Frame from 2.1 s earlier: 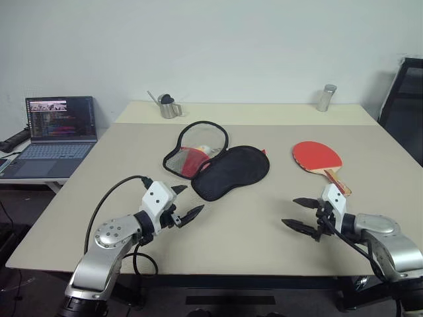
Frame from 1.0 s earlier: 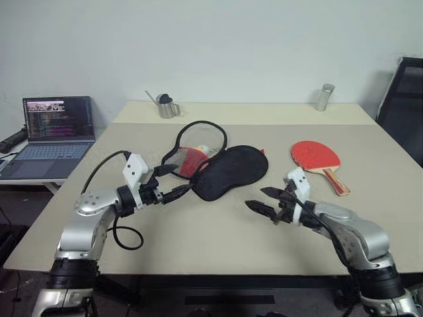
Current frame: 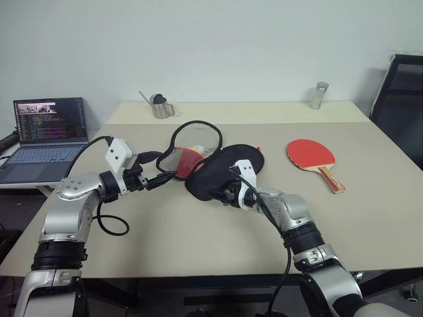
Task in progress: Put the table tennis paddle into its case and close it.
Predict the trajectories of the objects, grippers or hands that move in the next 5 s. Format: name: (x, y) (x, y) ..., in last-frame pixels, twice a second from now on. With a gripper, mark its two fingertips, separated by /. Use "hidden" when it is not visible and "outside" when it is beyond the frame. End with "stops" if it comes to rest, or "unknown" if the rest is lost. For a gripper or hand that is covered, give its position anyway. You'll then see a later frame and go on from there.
black and red paddle case: (210, 160) (206, 160) (204, 162) (209, 166) (223, 174) (226, 171) stops
left gripper: (164, 154)/(177, 172) (158, 164)/(169, 183) (151, 180)/(157, 201) (155, 180)/(160, 202) (163, 175)/(167, 198) (168, 176)/(171, 199) (174, 168)/(179, 191) (184, 147)/(193, 169) (187, 142)/(197, 165) (190, 136)/(201, 158) (196, 128)/(207, 149)
right gripper: (215, 184)/(208, 193) (205, 186)/(201, 191) (211, 188)/(208, 192) (227, 190)/(225, 195) (255, 199)/(253, 204) (268, 186)/(266, 191) (267, 181)/(265, 187) (267, 177)/(264, 185) (273, 160)/(264, 175) (291, 148)/(276, 161) (313, 155)/(294, 165)

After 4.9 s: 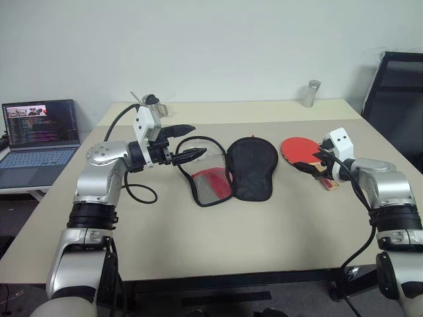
red table tennis paddle: (309, 159) (307, 159) (306, 159) (307, 162) (318, 175) (313, 179) (309, 178) (317, 173) (289, 145) (254, 151) (248, 157)
left gripper: (196, 128)/(207, 149) (195, 128)/(206, 150) (195, 129)/(205, 151) (194, 130)/(205, 152) (193, 132)/(204, 155) (198, 133)/(208, 155) (198, 133)/(208, 156) (189, 137)/(199, 159) stops
right gripper: (313, 155)/(293, 164) (314, 159)/(299, 169) (315, 163)/(305, 173) (320, 171)/(314, 179) (336, 186)/(330, 195) (332, 188)/(319, 200) (325, 185)/(312, 192) (329, 184)/(322, 188) (301, 159)/(294, 164) (265, 166)/(258, 170) (256, 171)/(250, 174)

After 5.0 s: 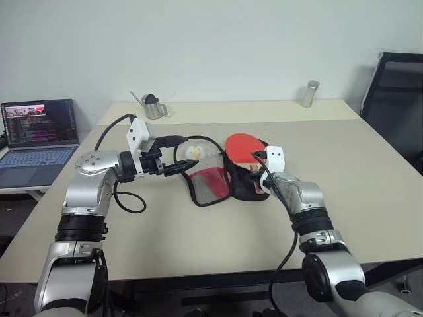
red table tennis paddle: (248, 157) (246, 159) (244, 162) (244, 162) (244, 162) (243, 162) (242, 163) (242, 163) (246, 163) stops
left gripper: (188, 139)/(199, 161) (188, 140)/(199, 162) (188, 141)/(199, 162) (188, 141)/(199, 163) (184, 142)/(194, 165) (182, 143)/(192, 165) (180, 145)/(191, 167) (159, 158)/(172, 175) (153, 168)/(167, 182) (168, 167)/(182, 179) (175, 168)/(188, 179)
right gripper: (256, 171)/(250, 174) (255, 172)/(249, 176) (253, 172)/(241, 177) (255, 171)/(238, 178) (257, 173)/(241, 185) (253, 176)/(237, 188) (262, 181)/(243, 186) (262, 169)/(250, 188) (261, 164)/(250, 185) (262, 162)/(250, 184) (266, 162)/(252, 184)

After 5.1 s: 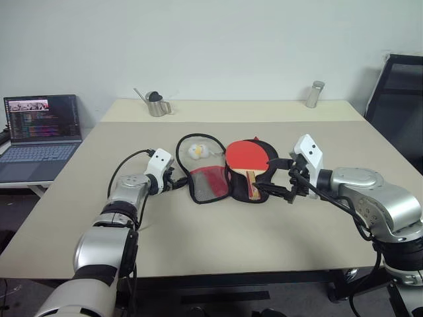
black and red paddle case: (227, 169) (229, 168) (244, 164) (251, 162) (252, 163) (251, 164) (250, 163) (246, 163) (243, 162) (246, 164) (255, 168)
left gripper: (176, 168)/(190, 179) (190, 170)/(196, 174) (215, 152)/(218, 155) (241, 158)/(243, 161) (253, 167)/(256, 170) (253, 172)/(255, 175) (223, 160)/(225, 162) (211, 154)/(212, 156) (193, 159)/(195, 161) (187, 170)/(188, 173) (187, 175)/(188, 177)
right gripper: (266, 162)/(252, 184) (269, 164)/(255, 187) (291, 168)/(280, 192) (298, 174)/(285, 197) (302, 169)/(285, 189) (302, 158)/(281, 173) (287, 151)/(267, 160) (267, 150)/(249, 156) (253, 150)/(238, 156) (257, 157)/(250, 159) (269, 165)/(263, 168)

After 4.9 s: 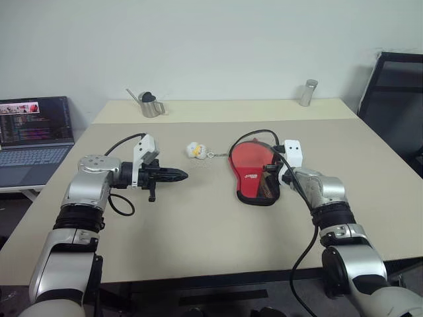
red table tennis paddle: (254, 164) (254, 165) (252, 165) (251, 165) (249, 165) (247, 165) (229, 181) (227, 201) (218, 209) (219, 212) (219, 213)
black and red paddle case: (255, 168) (254, 170) (252, 170) (251, 170) (249, 170) (248, 170) (231, 188) (228, 209) (219, 218) (220, 221) (221, 222)
white plush duck keychain: (196, 151) (196, 149) (194, 149) (193, 150) (191, 151) (191, 151) (190, 152) (201, 160) (197, 165) (200, 167) (199, 168)
left gripper: (187, 174)/(188, 176) (188, 178)/(189, 180) (188, 183)/(189, 185) (189, 182)/(190, 184) (189, 182)/(190, 184) (186, 188)/(188, 190) (182, 205)/(182, 207) (184, 213)/(185, 215) (184, 216)/(185, 218) (184, 215)/(185, 217) (184, 210)/(185, 212)
right gripper: (268, 165)/(263, 168) (271, 167)/(265, 170) (284, 172)/(271, 176) (279, 173)/(262, 175) (271, 173)/(258, 175) (262, 176)/(257, 178) (251, 189)/(246, 192) (248, 211)/(243, 214) (240, 220)/(234, 222) (245, 214)/(236, 218) (252, 196)/(237, 201)

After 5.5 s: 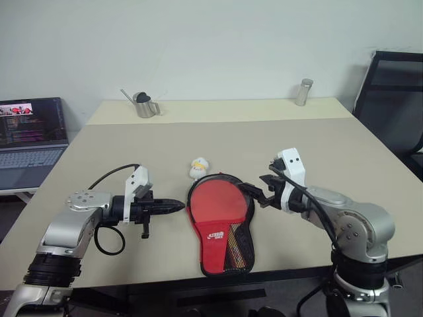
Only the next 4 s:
white plush duck keychain: (199, 168) (199, 169) (201, 168) (201, 169) (203, 169) (204, 170) (205, 170) (227, 165) hidden
left gripper: (184, 204)/(185, 206) (173, 176)/(174, 179) (181, 164)/(187, 171) (194, 162)/(207, 172) (198, 164)/(209, 172) (203, 167)/(210, 172) (204, 168)/(208, 172) (226, 164)/(231, 168) (228, 158)/(231, 162)
right gripper: (259, 177)/(238, 185) (233, 188)/(216, 203) (231, 197)/(214, 214) (227, 197)/(210, 214) (224, 196)/(209, 212) (222, 195)/(207, 210) (220, 194)/(205, 208) (224, 196)/(210, 209) (225, 199)/(211, 211)

